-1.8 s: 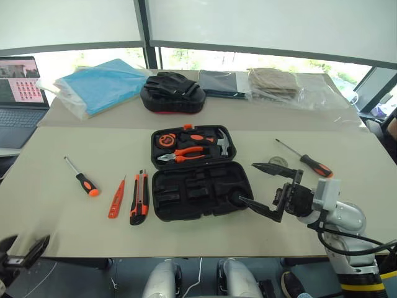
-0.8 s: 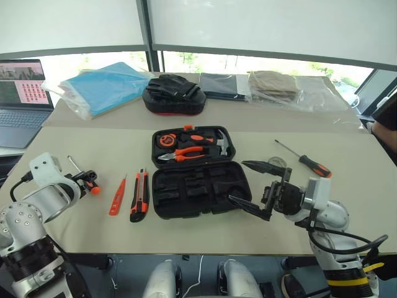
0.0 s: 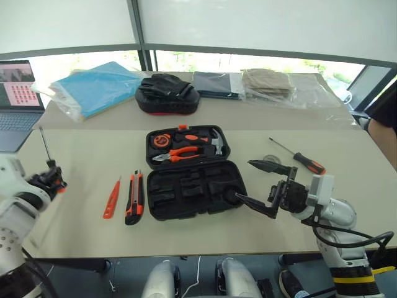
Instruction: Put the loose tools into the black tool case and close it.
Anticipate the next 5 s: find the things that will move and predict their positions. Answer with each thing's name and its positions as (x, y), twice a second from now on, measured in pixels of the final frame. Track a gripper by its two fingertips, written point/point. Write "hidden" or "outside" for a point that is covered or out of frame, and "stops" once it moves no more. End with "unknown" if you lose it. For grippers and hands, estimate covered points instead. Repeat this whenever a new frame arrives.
black and orange flathead screwdriver: (53, 169) (163, 129) (184, 165) (185, 174) (187, 172) (187, 170) (186, 171) stops
black and orange Phillips screwdriver: (304, 160) (313, 163) stops
orange voltage tester pen: (112, 200) (118, 197) (115, 199) (117, 199) stops
left gripper: (57, 169)/(57, 179) (159, 132)/(158, 140) (184, 160)/(183, 168) (184, 172)/(183, 179) (187, 169)/(186, 176) (187, 167)/(186, 174) (188, 165)/(186, 177) (189, 149)/(189, 169) (190, 145)/(191, 164) (189, 154)/(190, 165) (189, 163)/(190, 166)
right gripper: (247, 161)/(234, 194) (280, 158)/(261, 183) (281, 153)/(259, 177) (280, 160)/(259, 184) (278, 161)/(257, 185) (274, 163)/(254, 186) (273, 163)/(253, 186) (272, 161)/(252, 184) (275, 159)/(255, 182) (281, 158)/(260, 180) (287, 156)/(265, 178)

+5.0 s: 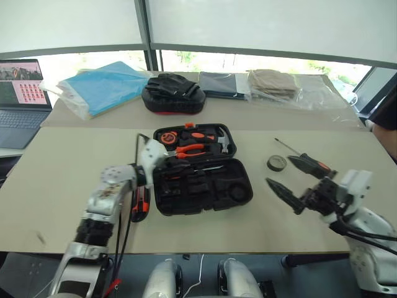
black and orange flathead screwdriver: (185, 173) (182, 174) (182, 174) (181, 174) (177, 174) (180, 173) (181, 174) (181, 174) stops
black and orange Phillips screwdriver: (311, 161) (307, 159) (307, 158) (307, 153) (285, 141) (222, 170) (211, 174) (212, 173) (212, 174) stops
orange voltage tester pen: (118, 197) (116, 199) (115, 201) (114, 202) stops
orange and black utility knife: (141, 196) (138, 197) (138, 198) (137, 199) stops
roll of black tape: (277, 163) (274, 162) (274, 162) (274, 161) (269, 159) (273, 160) (273, 161) (273, 161) (273, 160) (272, 160) hidden
black tool case: (200, 171) (197, 171) (197, 171) (196, 171) (192, 172) (195, 171) (196, 171) (196, 171) stops
left gripper: (189, 163)/(190, 166) (142, 158)/(148, 179) (135, 156)/(144, 183) (141, 159)/(149, 187) (139, 170)/(145, 199) (131, 184)/(140, 213) (130, 188)/(140, 216) (130, 188)/(141, 216) (130, 188)/(141, 216) (130, 186)/(140, 214) (127, 185)/(138, 212)
right gripper: (287, 156)/(265, 178) (339, 161)/(312, 175) (331, 159)/(309, 169) (311, 152)/(299, 161) (289, 139)/(284, 150) (227, 161)/(228, 175) (215, 165)/(217, 179) (216, 164)/(218, 178) (216, 156)/(219, 172) (209, 165)/(211, 173) (201, 174)/(203, 177)

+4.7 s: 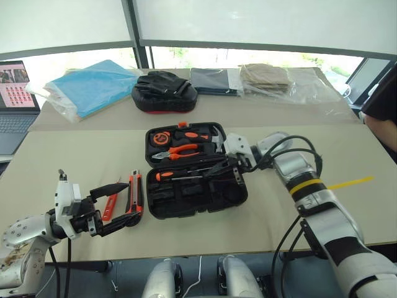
orange voltage tester pen: (112, 202) (111, 202) (111, 202) (111, 202) (114, 200) (115, 199) (113, 195) (129, 182) (176, 188) (179, 187) (179, 188)
roll of black tape: (271, 160) hidden hidden (271, 161) (274, 162) stops
left gripper: (130, 184)/(140, 212) (125, 185)/(136, 212) (81, 203)/(100, 221) (36, 222)/(64, 229) (55, 208)/(81, 212) (95, 202)/(117, 204) (109, 199)/(116, 201) (122, 183)/(128, 191) (167, 183)/(167, 193) (173, 182)/(172, 192) (175, 182)/(175, 192)
right gripper: (204, 173)/(205, 177) (200, 174)/(201, 178) (220, 174)/(218, 189) (241, 173)/(235, 200) (242, 171)/(236, 202) (227, 166)/(223, 199) (226, 160)/(220, 191) (243, 163)/(234, 195) (257, 178)/(248, 208) (256, 176)/(245, 205) (254, 173)/(241, 202)

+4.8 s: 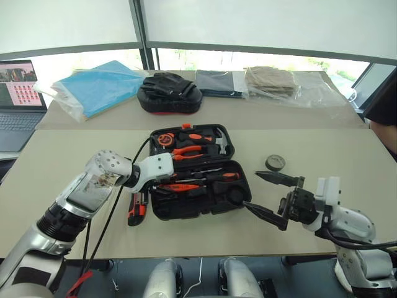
left gripper: (174, 182)/(173, 193) (177, 183)/(177, 191) (180, 183)/(181, 189) (183, 184)/(184, 188) (155, 184)/(161, 195) (128, 184)/(137, 203) (95, 190)/(110, 212) (69, 211)/(91, 223) (98, 208)/(121, 215) (127, 202)/(147, 205) (127, 200)/(141, 203)
right gripper: (254, 173)/(242, 202) (253, 173)/(241, 202) (251, 173)/(239, 202) (250, 173)/(238, 202) (268, 173)/(253, 200) (286, 173)/(267, 197) (286, 166)/(268, 193) (251, 159)/(242, 194) (247, 164)/(240, 198) (249, 162)/(239, 195) (248, 159)/(238, 192)

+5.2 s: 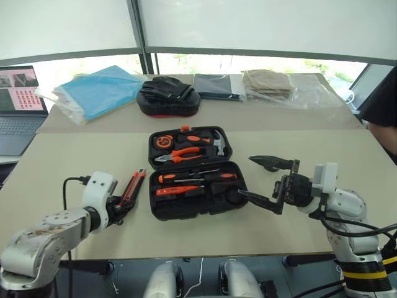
orange and black utility knife: (131, 192) (176, 186) (192, 203) (192, 202) (192, 204) (193, 205) (192, 205) (192, 206) stops
left gripper: (123, 199)/(135, 202) (163, 183)/(164, 201) (176, 197)/(178, 211) (178, 197)/(181, 210) (187, 179)/(188, 206) (188, 194)/(189, 204) (189, 199)/(191, 203) (178, 186)/(179, 201) (128, 160)/(137, 187) (145, 168)/(151, 197) (146, 173)/(151, 204)
right gripper: (248, 158)/(238, 191) (257, 168)/(247, 199) (261, 174)/(249, 207) (260, 174)/(248, 205) (259, 174)/(247, 204) (258, 177)/(246, 207) (258, 178)/(246, 208) (284, 176)/(267, 201) (321, 167)/(298, 185) (279, 160)/(270, 179) (270, 166)/(267, 172)

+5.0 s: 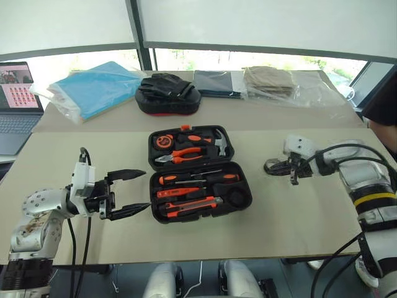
black and orange flathead screwdriver: (182, 178) (182, 177) (184, 177) (184, 177) (182, 182) (180, 190) (179, 194) (177, 193) (180, 194) (181, 194) (183, 189)
black and orange Phillips screwdriver: (215, 179) (215, 179) (217, 179) (217, 179) (215, 186) (214, 196) (212, 202) (210, 201) (213, 203) (215, 202) (217, 195)
orange voltage tester pen: (177, 192) (178, 192) (180, 191) (180, 191) (177, 196) (174, 205) (171, 210) (169, 209) (172, 210) (174, 209) (176, 205)
orange and black utility knife: (190, 207) (190, 207) (192, 207) (191, 207) (188, 213) (185, 223) (182, 229) (180, 228) (183, 230) (184, 228) (188, 223)
roll of black tape: (273, 166) (257, 177) (243, 194) (239, 197) (238, 205) (236, 218) (233, 226) (231, 225) (235, 228) (236, 227) (239, 217)
black tool case: (197, 176) (198, 175) (200, 175) (200, 175) (198, 180) (196, 189) (195, 194) (193, 193) (196, 194) (198, 194) (198, 182)
left gripper: (146, 173)/(151, 204) (146, 177)/(150, 209) (144, 182)/(148, 214) (127, 174)/(136, 191) (135, 174)/(140, 180) (146, 181)/(148, 186) (148, 184)/(148, 188) (127, 155)/(146, 164) (152, 167)/(153, 171) (156, 168)/(156, 171) (149, 166)/(150, 170)
right gripper: (270, 166)/(267, 172) (253, 177)/(252, 186) (238, 191)/(241, 204) (249, 171)/(248, 180) (245, 167)/(245, 170) (239, 177)/(239, 181) (235, 183)/(236, 187) (247, 152)/(234, 163) (235, 162)/(232, 167) (236, 166)/(233, 171) (241, 157)/(240, 162)

